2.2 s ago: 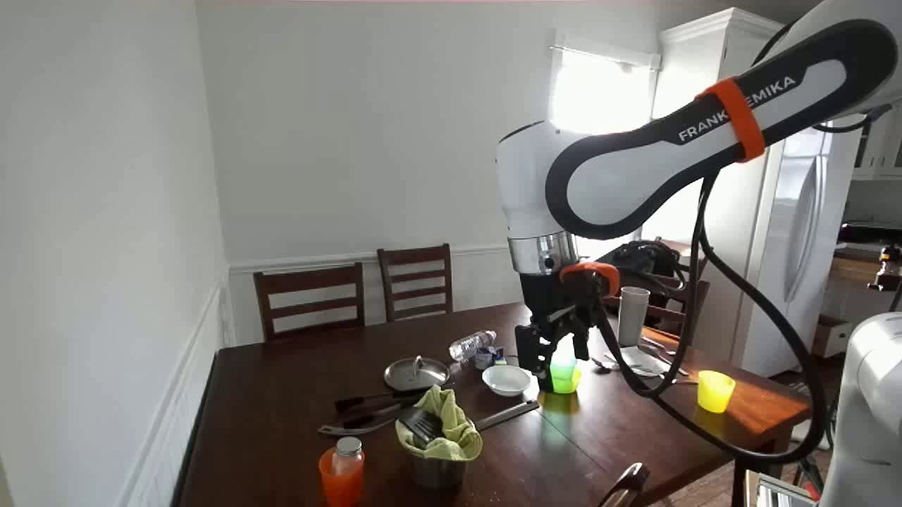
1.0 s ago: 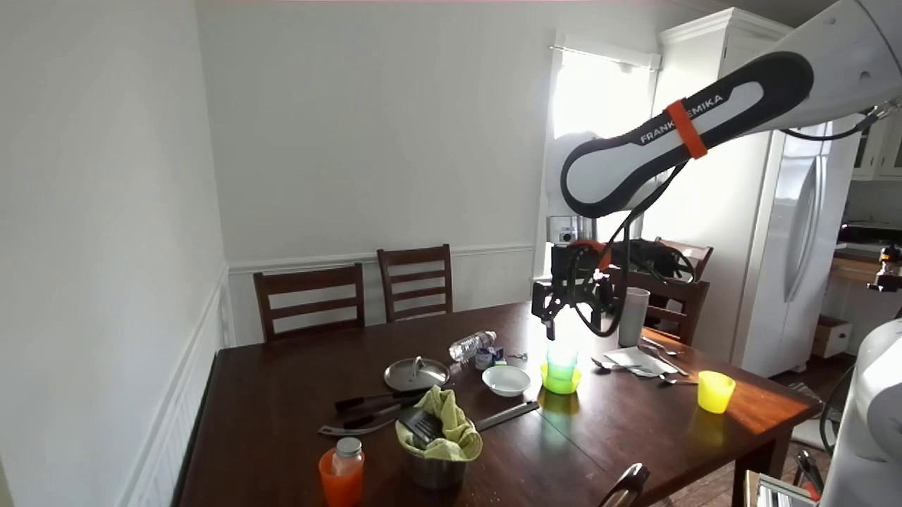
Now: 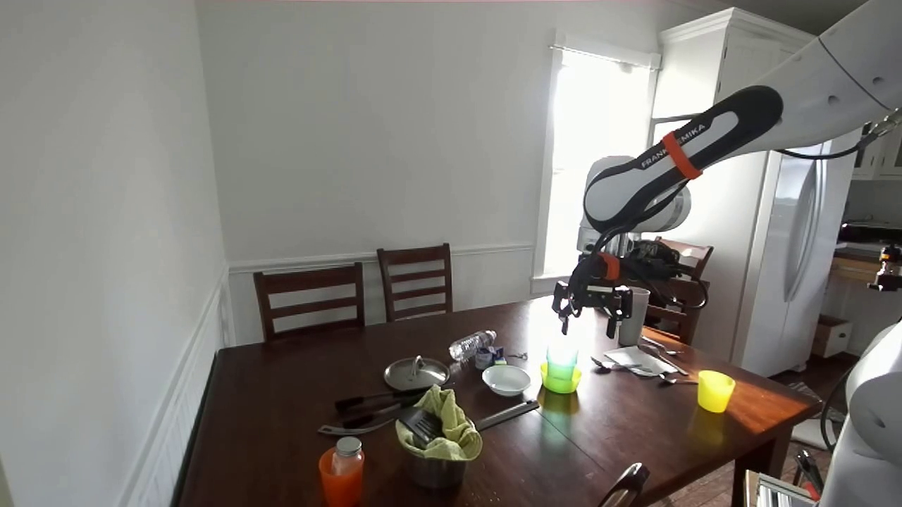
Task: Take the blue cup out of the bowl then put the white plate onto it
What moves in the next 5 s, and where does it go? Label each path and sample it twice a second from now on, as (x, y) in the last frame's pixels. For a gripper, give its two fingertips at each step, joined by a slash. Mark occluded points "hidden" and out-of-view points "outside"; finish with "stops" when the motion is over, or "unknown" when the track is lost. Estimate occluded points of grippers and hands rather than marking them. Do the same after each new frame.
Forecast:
gripper: (608, 336)/(566, 333) (611, 331)/(569, 329) (623, 325)/(585, 324) (625, 325)/(589, 323) (622, 326)/(586, 323) (622, 329)/(587, 327) (614, 338)/(580, 337) (603, 346)/(570, 343) (600, 354)/(571, 351) (593, 359)/(581, 357) (587, 357)/(585, 356)

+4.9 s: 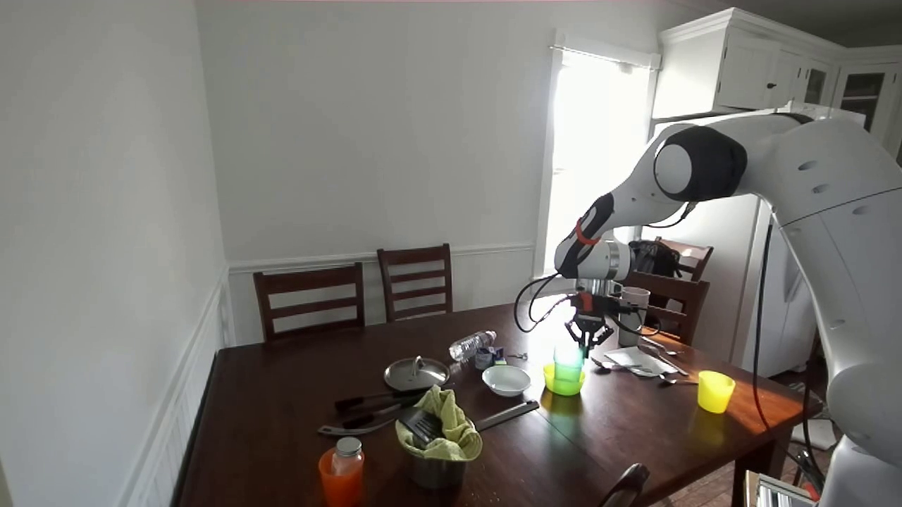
translucent blue cup: (568, 368) (567, 366) (566, 348) (568, 326) (578, 323) (586, 324) (592, 322) (587, 328) (583, 334) (579, 340) (576, 345)
gripper: (587, 357)/(585, 356) (586, 355)/(584, 355) (583, 341)/(581, 341) (586, 319)/(584, 318) (601, 318)/(600, 318) (602, 319)/(600, 319) (611, 317)/(609, 316) (605, 324)/(603, 324) (595, 332)/(594, 332) (592, 336)/(590, 336) (593, 337)/(582, 333)

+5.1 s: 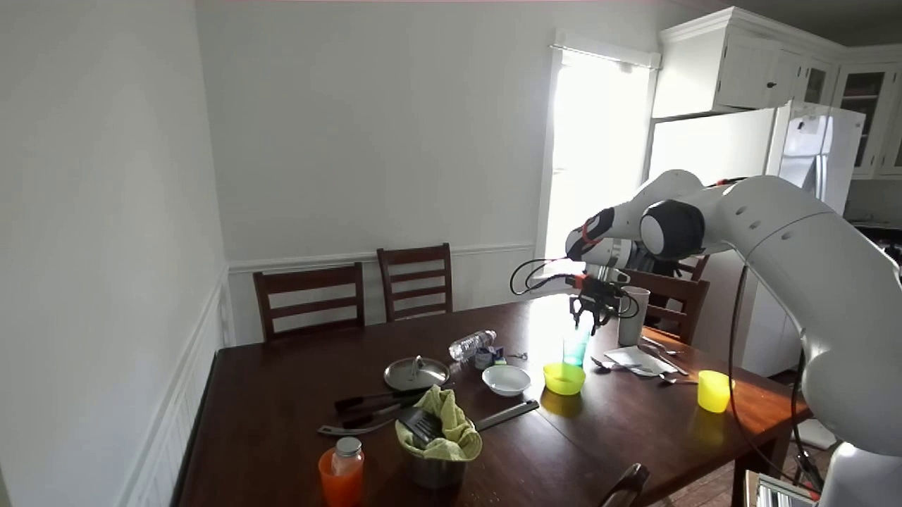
gripper: (594, 335)/(578, 330) (594, 314)/(567, 305) (594, 309)/(564, 304) (582, 325)/(551, 322) (561, 350)/(531, 348) (556, 355)/(526, 355) (547, 355)/(519, 356) (539, 356)/(514, 358) (536, 364)/(513, 367) (525, 368)/(504, 370) (523, 372)/(505, 373)

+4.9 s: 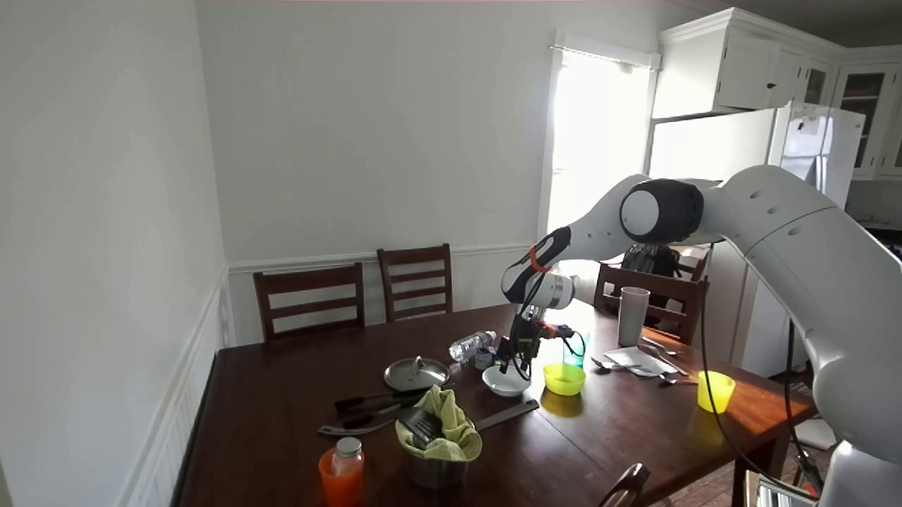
small white plate: (506, 380) (504, 380) (502, 382) (500, 380) (495, 377) (491, 368) (491, 354) (510, 342) (542, 350) (562, 357) (565, 361)
gripper: (524, 370)/(504, 372) (519, 377)/(508, 377) (519, 378)/(508, 379) (518, 380)/(510, 380) (511, 376)/(509, 376) (506, 373)/(504, 373) (506, 353)/(504, 352) (527, 341)/(525, 340) (561, 351)/(559, 351) (581, 356)/(579, 355) (583, 359)/(581, 359)

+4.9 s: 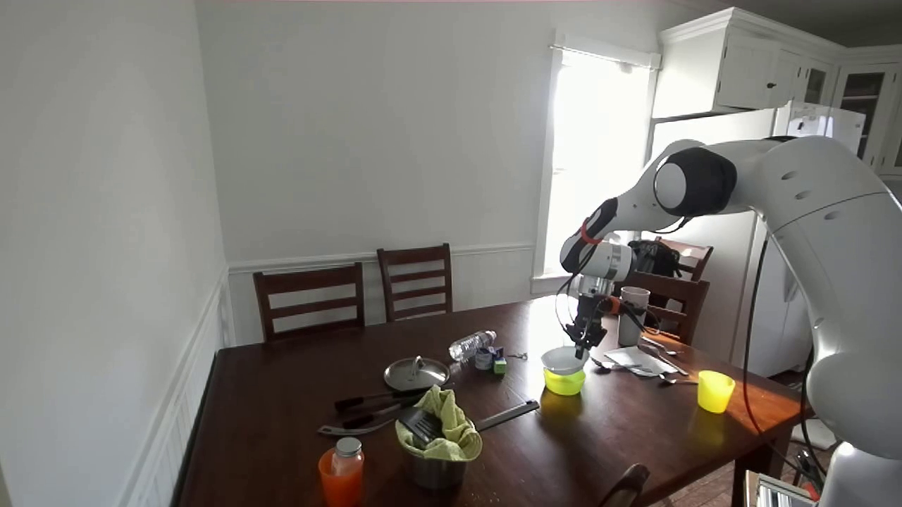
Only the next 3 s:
gripper: (583, 358)/(581, 358) (583, 363)/(581, 363) (583, 366)/(581, 366) (589, 365)/(575, 364) (593, 361)/(569, 360) (588, 337)/(563, 339) (595, 306)/(568, 313)

